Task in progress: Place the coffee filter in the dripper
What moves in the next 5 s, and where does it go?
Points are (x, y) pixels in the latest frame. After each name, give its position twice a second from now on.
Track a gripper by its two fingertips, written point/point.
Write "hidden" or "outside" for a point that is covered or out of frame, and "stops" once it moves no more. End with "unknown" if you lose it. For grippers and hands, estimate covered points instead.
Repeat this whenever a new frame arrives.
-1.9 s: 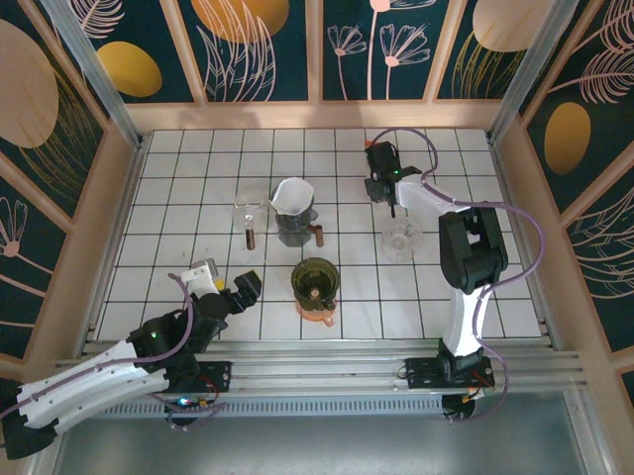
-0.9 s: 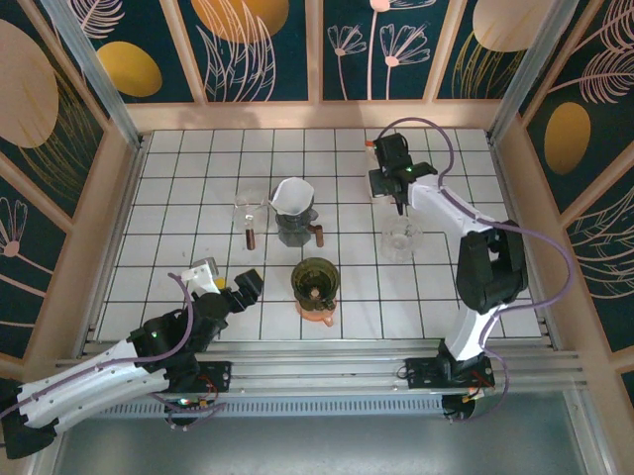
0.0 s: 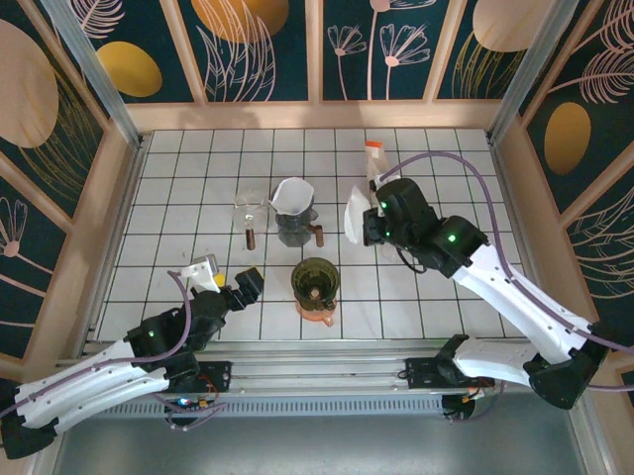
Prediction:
white paper coffee filter: (357, 215) (336, 254) (318, 267) (316, 271) (314, 273) stops
robot's left gripper: (224, 274)/(255, 267) (223, 269)/(255, 264) (227, 267)/(260, 264) (233, 265)/(265, 264) (242, 264)/(273, 265) (249, 260)/(280, 262) (271, 266)/(300, 272) (284, 273)/(303, 278) (280, 270)/(297, 273) (282, 277)/(299, 280) (282, 279)/(299, 281)
robot's right gripper: (370, 215)/(370, 215) (348, 255)/(348, 255) (329, 266)/(329, 266) (330, 268)/(330, 268) (330, 267)/(330, 267) (326, 259)/(348, 256) (322, 264)/(345, 257) (320, 263)/(342, 256) (321, 264)/(341, 258) (324, 274)/(344, 268) (322, 269)/(343, 263)

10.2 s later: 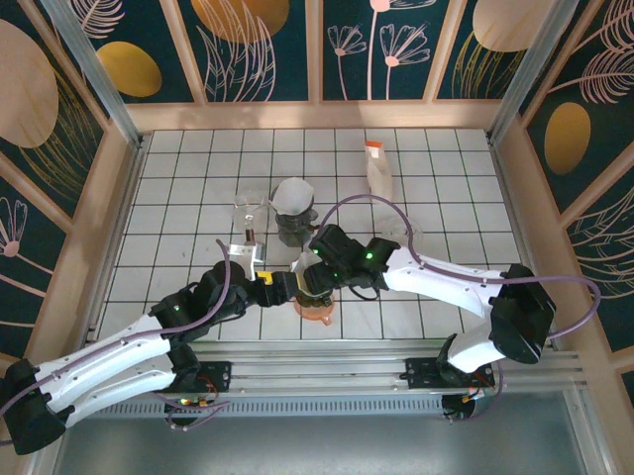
robot's left gripper: (274, 274)/(298, 276) (275, 275)/(297, 276) (275, 275)/(297, 276) (276, 275)/(296, 276) (273, 274)/(297, 275) (262, 262)/(288, 263) (253, 293)/(269, 289) (264, 309)/(279, 304) stops
robot's right gripper: (314, 279)/(339, 270) (315, 274)/(340, 265) (321, 262)/(347, 254) (332, 272)/(355, 266) (332, 269)/(358, 263) (337, 259)/(362, 253) (348, 300)/(368, 294) (331, 332)/(349, 321) (323, 329)/(340, 316) (321, 329)/(336, 315) (320, 325)/(333, 313)

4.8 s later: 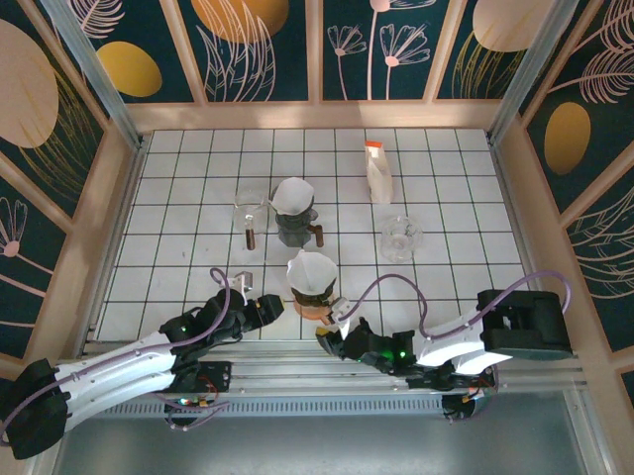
white paper coffee filter: (312, 273) (312, 273) (312, 273) (312, 273) (316, 272) (326, 264) (337, 252) (342, 240) (343, 230) (343, 222) (343, 216)
dark green dripper: (313, 282) (313, 282) (313, 282) (313, 282) (317, 280) (327, 273) (336, 261) (341, 250) (342, 239) (342, 232) (342, 227)
orange cup with handle: (314, 305) (314, 305) (314, 305) (314, 305) (317, 302) (326, 295) (335, 283) (338, 272) (339, 261) (339, 253) (340, 249)
robot's left gripper: (269, 307)/(283, 302) (269, 307)/(283, 302) (268, 309)/(282, 303) (272, 312)/(287, 307) (283, 308)/(298, 304) (296, 303)/(310, 299) (308, 294)/(321, 289) (317, 287)/(329, 282) (321, 280)/(333, 275) (315, 276)/(328, 271) (300, 285)/(314, 280)
robot's right gripper: (320, 327)/(334, 314) (317, 328)/(332, 314) (320, 328)/(336, 314) (319, 321)/(335, 308) (321, 315)/(336, 303) (329, 304)/(343, 295) (337, 290)/(353, 283) (341, 277)/(356, 272) (343, 268)/(357, 264) (342, 260)/(356, 256) (341, 254)/(356, 250)

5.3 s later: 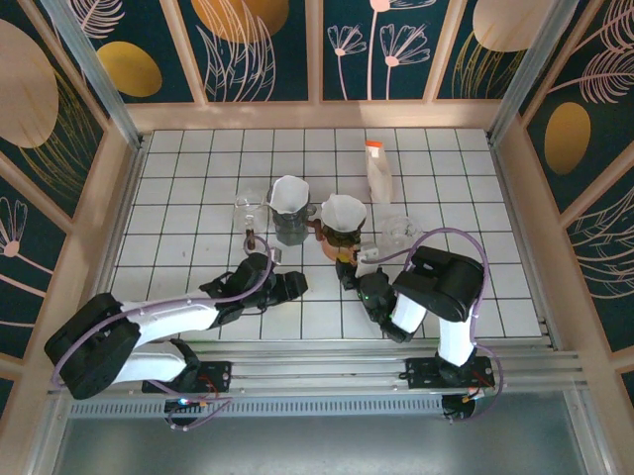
robot's left gripper: (292, 288)/(306, 283) (279, 291)/(295, 285) (268, 293)/(286, 286) (261, 295)/(280, 287) (260, 296)/(279, 287) (259, 296)/(279, 287) (241, 276)/(258, 267) (230, 238)/(249, 231) (237, 226)/(254, 221) (236, 224)/(254, 220) (241, 220)/(249, 218)
robot's right gripper: (343, 252)/(358, 249) (344, 246)/(360, 243) (336, 264)/(355, 259) (342, 277)/(364, 272) (348, 262)/(368, 259) (346, 265)/(367, 262) (343, 284)/(362, 280) (349, 286)/(367, 282) (358, 284)/(376, 280) stops

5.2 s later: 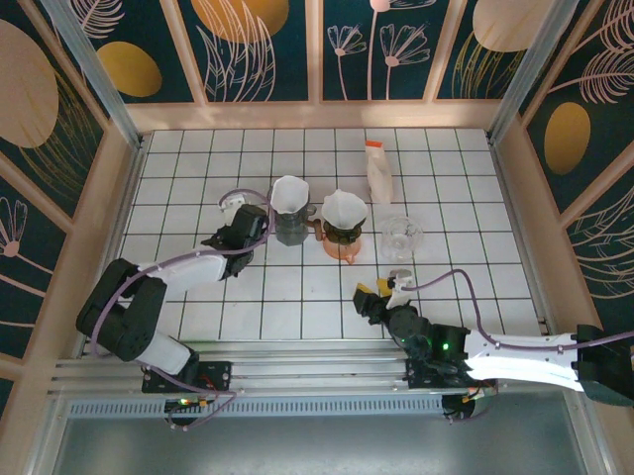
glass server with wooden handle: (250, 215) (247, 232) (268, 260) (293, 279) (301, 283) stops
robot's left gripper: (238, 223)/(246, 222) (241, 245)/(248, 243) (256, 279)/(264, 279) (287, 289)/(298, 290) (291, 285)/(316, 287) (264, 266)/(300, 263) (252, 274)/(286, 272) (239, 280)/(271, 277) stops
robot's right gripper: (359, 284)/(378, 281) (360, 283)/(379, 280) (362, 282)/(381, 278) (371, 277)/(391, 276) (371, 274)/(393, 273) (387, 243)/(408, 248) (420, 221)/(439, 231) (396, 238)/(415, 245) (396, 260)/(414, 265) (396, 252)/(409, 255) (402, 247)/(406, 248)

